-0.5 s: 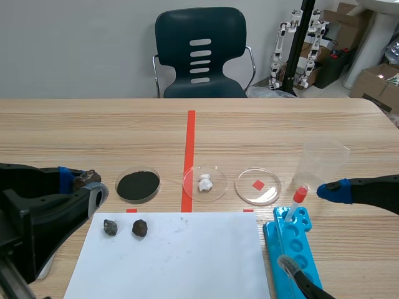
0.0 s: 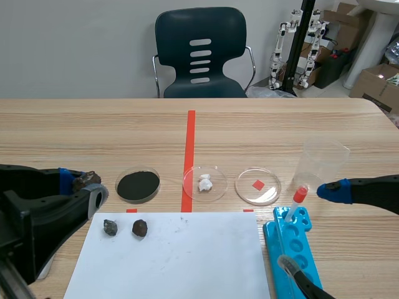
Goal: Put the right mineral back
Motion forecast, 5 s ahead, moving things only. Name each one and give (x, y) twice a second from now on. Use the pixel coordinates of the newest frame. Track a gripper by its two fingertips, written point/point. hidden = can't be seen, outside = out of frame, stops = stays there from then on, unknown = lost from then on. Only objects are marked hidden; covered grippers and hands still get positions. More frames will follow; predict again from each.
dark brown mineral rock: (87, 182) (111, 183) (136, 185) (161, 186) hidden hidden hidden hidden hidden (218, 234) (218, 234)
robot's left gripper: (89, 184)/(97, 189) (92, 181)/(100, 187) (128, 168)/(136, 172) (161, 188)/(168, 191) (208, 208)/(215, 211) (222, 218)/(230, 220) (214, 219)/(221, 221) (211, 223)/(218, 225) (215, 225)/(222, 227) (197, 221)/(240, 234) (189, 207)/(239, 221)

